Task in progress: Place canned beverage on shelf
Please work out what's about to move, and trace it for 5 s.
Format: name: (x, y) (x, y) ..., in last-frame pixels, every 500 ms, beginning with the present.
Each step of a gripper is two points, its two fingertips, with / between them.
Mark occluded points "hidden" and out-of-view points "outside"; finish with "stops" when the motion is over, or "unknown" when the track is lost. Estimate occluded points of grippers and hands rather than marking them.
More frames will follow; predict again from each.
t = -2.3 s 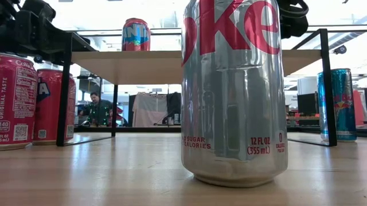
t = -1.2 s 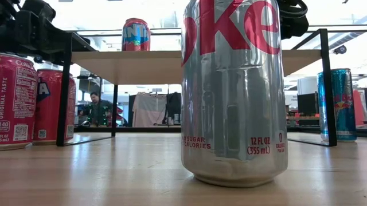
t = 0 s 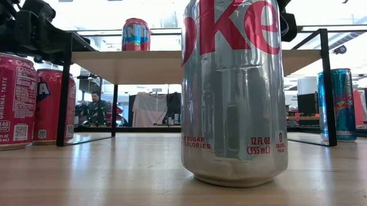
robot's right gripper: (224, 40)/(251, 46) (228, 43)/(250, 48) (231, 45)/(245, 48) (233, 45)/(247, 48) (237, 48)/(251, 51) (238, 49)/(253, 52) (238, 50)/(255, 53) (238, 44)/(258, 48) (239, 40)/(267, 47) (266, 32)/(303, 39) (294, 17)/(337, 25)

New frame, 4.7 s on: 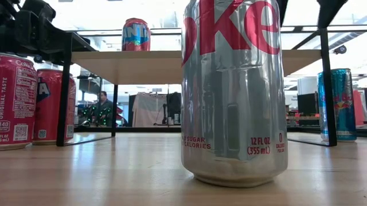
blue Red Bull can: (337, 105) (337, 105) (337, 105) (337, 105) (337, 105) (337, 105) (337, 105) (345, 103) (355, 100) (365, 98) (365, 84)
robot's right gripper: (278, 24)/(317, 32) (306, 25)/(352, 29) (313, 52)/(358, 53) (310, 64)/(351, 64) (308, 71)/(349, 74) (304, 74)/(345, 78) (306, 76)/(340, 79) (310, 77)/(336, 79) (317, 70)/(346, 72) (345, 52)/outside (365, 36)/outside

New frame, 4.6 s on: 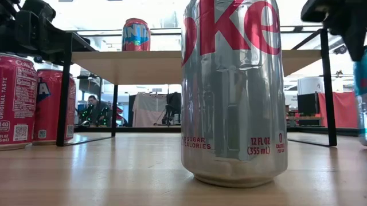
blue Red Bull can: (366, 97) (365, 81) (355, 55) (333, 22) (323, 4) (293, 0) (277, 3) (278, 8) (280, 13) stops
robot's right gripper: (354, 48)/outside (360, 35)/outside outside/(357, 6) outside outside outside outside outside outside outside outside

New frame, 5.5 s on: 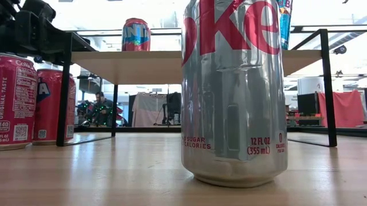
robot's right gripper: outside/(283, 3) outside/(275, 5) outside/(273, 12) (246, 1)/(277, 17) (245, 0)/(276, 17) (247, 0)/(282, 17) (243, 8)/(280, 23) (238, 12)/(276, 26) (242, 12)/(280, 27) (240, 13)/(276, 28) outside/(281, 17)

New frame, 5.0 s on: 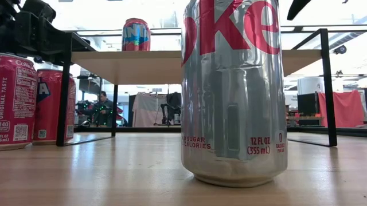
robot's right gripper: outside/(281, 17) (239, 14)/(276, 29) (240, 15)/(271, 28) (248, 20)/(267, 28) (249, 20)/(268, 28) (243, 17)/(271, 28) (236, 11)/(261, 23) (236, 27)/(261, 35) (236, 27)/(260, 37) (239, 30)/(262, 38) (243, 28)/(266, 37)

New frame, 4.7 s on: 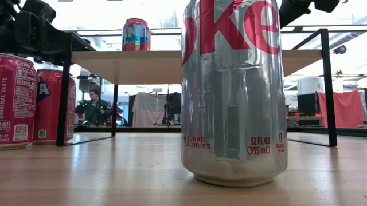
robot's right gripper: (240, 30)/(263, 38) (245, 28)/(268, 36) (251, 26)/(274, 34) (257, 30)/(280, 38) (252, 27)/(275, 36) (253, 28)/(276, 36) (252, 28)/(274, 36) (250, 28)/(282, 39) (261, 22)/(299, 34) (271, 20)/(314, 30) (290, 16)/(335, 25)

